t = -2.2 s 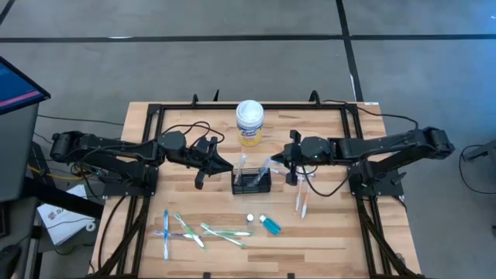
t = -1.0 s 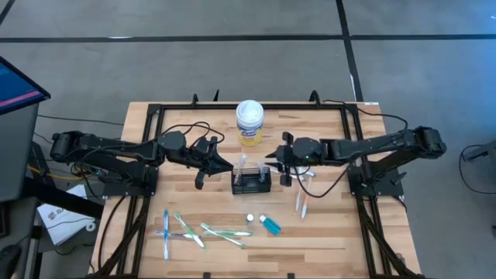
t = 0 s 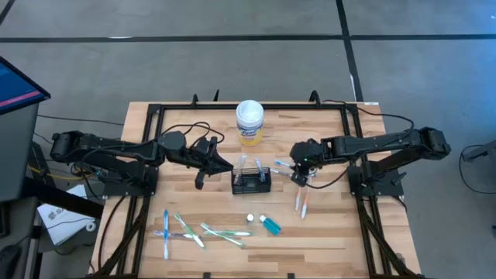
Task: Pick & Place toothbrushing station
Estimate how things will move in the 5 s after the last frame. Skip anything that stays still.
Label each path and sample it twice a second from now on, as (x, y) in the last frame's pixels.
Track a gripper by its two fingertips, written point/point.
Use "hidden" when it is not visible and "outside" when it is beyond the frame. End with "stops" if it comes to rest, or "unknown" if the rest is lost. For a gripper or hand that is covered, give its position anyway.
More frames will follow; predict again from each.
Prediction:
white and red toothpaste tube: (299, 195) (299, 195) (299, 195) (300, 194) (301, 194) (298, 187) (294, 179) (282, 166) (274, 157) stops
orange and white toothbrush: (306, 198) (306, 198) (306, 198) (307, 198) (308, 198) (320, 195) (335, 191) stops
robot's left gripper: (234, 168)/(233, 169) (234, 169)/(233, 170) (232, 177)/(232, 179) stops
robot's right gripper: (292, 168)/(295, 162) (297, 177)/(302, 169) (299, 180)/(306, 174) (297, 180)/(303, 175) (298, 177)/(301, 175) (298, 175)/(298, 175) (288, 163)/(288, 163) (277, 153)/(277, 153) (271, 149)/(271, 149) (277, 150)/(277, 150) (274, 152)/(274, 152)

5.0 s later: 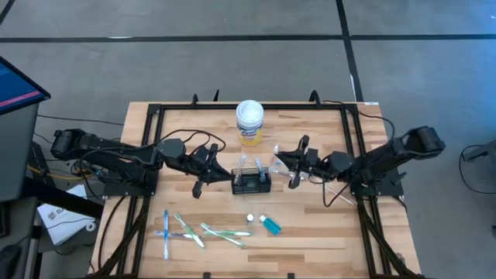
white and red toothpaste tube: (274, 160) (269, 165) (266, 169) (266, 170) stops
robot's left gripper: (233, 177)/(232, 178) (233, 176)/(232, 178) (233, 176)/(232, 178) (233, 176)/(232, 178) (233, 177)/(232, 178) (233, 177)/(232, 178) (233, 177)/(232, 178) (233, 181)/(233, 183) (236, 204)/(235, 206) (241, 215)/(239, 220) (248, 216)/(246, 225)
robot's right gripper: (274, 152)/(274, 152) (268, 156)/(268, 156) (266, 159)/(266, 159) (266, 161)/(266, 161) (265, 164)/(266, 159) (264, 168)/(267, 159) (264, 172)/(267, 160) (265, 173)/(269, 161) (269, 179)/(272, 167) (270, 184)/(273, 171) (270, 184)/(273, 171)

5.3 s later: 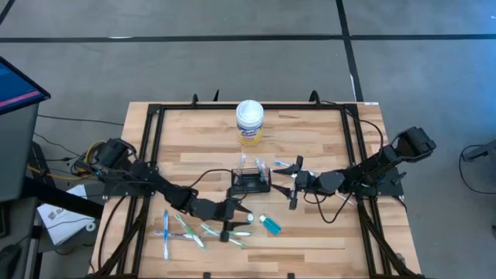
small white-capped bottle: (250, 219) (250, 219) (250, 219) (250, 219) (250, 216) (248, 199) (247, 181) stops
robot's left gripper: (252, 213)/(251, 223) (251, 212)/(250, 222) (254, 213)/(254, 223) (254, 215)/(254, 221) (254, 215)/(254, 219) (248, 192)/(249, 197) (250, 174)/(251, 179) (247, 170)/(249, 175) (243, 168)/(246, 172) (246, 170)/(248, 174) (246, 172)/(249, 176)

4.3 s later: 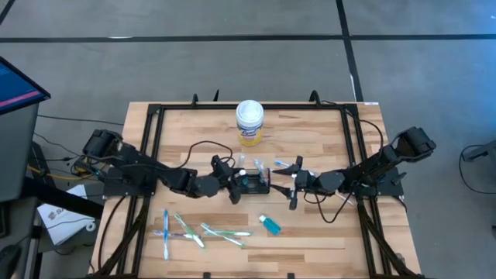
robot's left gripper: (245, 170)/(247, 174) (246, 171)/(249, 175) (246, 172)/(249, 176) (246, 172)/(249, 177) (246, 172)/(249, 177) (249, 185)/(250, 191) (248, 195)/(249, 200) (248, 200)/(249, 206) stops
robot's right gripper: (270, 185)/(272, 172) (270, 185)/(272, 172) (270, 185)/(272, 172) (270, 185)/(272, 172) (270, 185)/(272, 172) (270, 188)/(272, 175) (270, 211)/(271, 199) (264, 222)/(266, 212) (262, 217)/(265, 209) (261, 218)/(263, 209) (260, 220)/(262, 213)

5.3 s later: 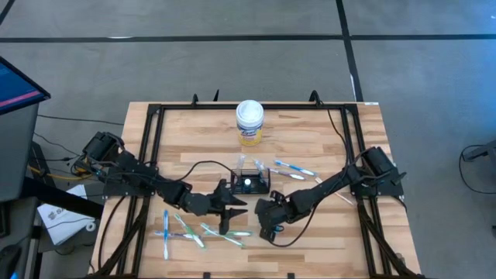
teal mouthwash bottle: (270, 225) (270, 225) (270, 225) (270, 225) hidden hidden (264, 202) (263, 195) (260, 188) stops
robot's right gripper: (260, 222)/(263, 214) (260, 223)/(262, 216) (262, 223)/(263, 218) (263, 222)/(263, 218) (254, 223)/(254, 219) (253, 214)/(254, 210) (253, 200)/(255, 196) (253, 194)/(255, 189) (250, 186)/(252, 181) (255, 181)/(256, 176) (254, 183)/(254, 178)

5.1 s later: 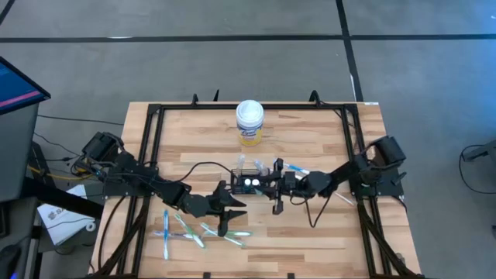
robot's right gripper: (253, 184)/(253, 179) (250, 179)/(250, 175) (249, 174)/(250, 170) (248, 172)/(249, 168) (248, 173)/(249, 168) (248, 173)/(249, 169) (248, 174)/(248, 170) (248, 176)/(249, 172) (249, 182)/(249, 181) (254, 190)/(254, 190) (278, 182)/(278, 182)

